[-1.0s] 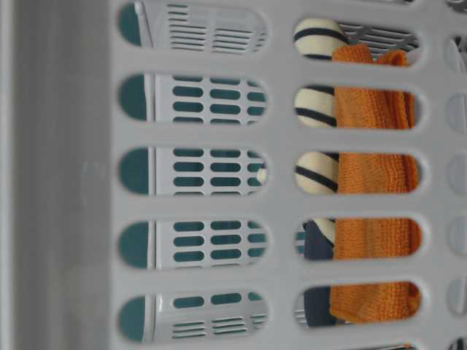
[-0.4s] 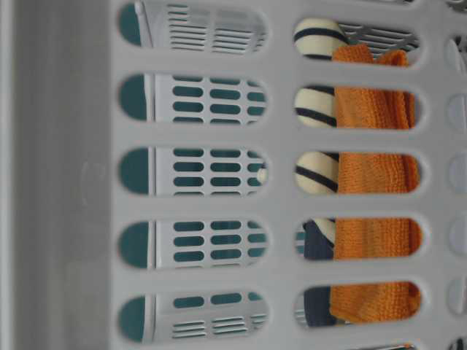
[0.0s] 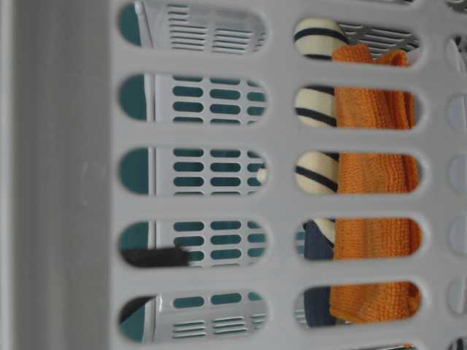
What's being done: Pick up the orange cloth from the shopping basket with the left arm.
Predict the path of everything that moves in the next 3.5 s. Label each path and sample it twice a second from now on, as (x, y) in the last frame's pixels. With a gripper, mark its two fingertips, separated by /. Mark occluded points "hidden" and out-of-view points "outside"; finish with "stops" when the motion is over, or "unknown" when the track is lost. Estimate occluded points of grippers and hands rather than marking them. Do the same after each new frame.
orange cloth: (376, 184) (376, 184) (376, 184) (377, 186) (340, 181) (210, 174) (98, 183) (91, 184)
black robot gripper: (190, 256)/(181, 254) (337, 184)/(295, 213) (390, 185)/(371, 210) (391, 189)/(381, 205) (330, 184)/(326, 193) (231, 168)/(228, 179) outside outside

